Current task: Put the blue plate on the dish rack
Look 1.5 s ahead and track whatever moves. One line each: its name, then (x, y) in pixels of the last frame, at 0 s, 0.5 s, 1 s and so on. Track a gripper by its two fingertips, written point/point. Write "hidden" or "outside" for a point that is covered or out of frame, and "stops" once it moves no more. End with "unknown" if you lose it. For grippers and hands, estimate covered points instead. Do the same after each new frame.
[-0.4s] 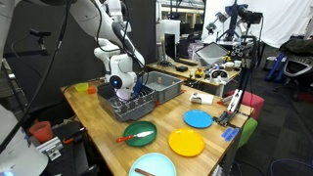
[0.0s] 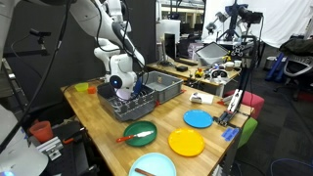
lavender plate: (124, 93) (124, 92) (123, 92) (111, 97)
gripper: (137, 78)/(142, 75) (137, 78)/(144, 72) (131, 76)/(140, 68) (131, 75)/(139, 67)

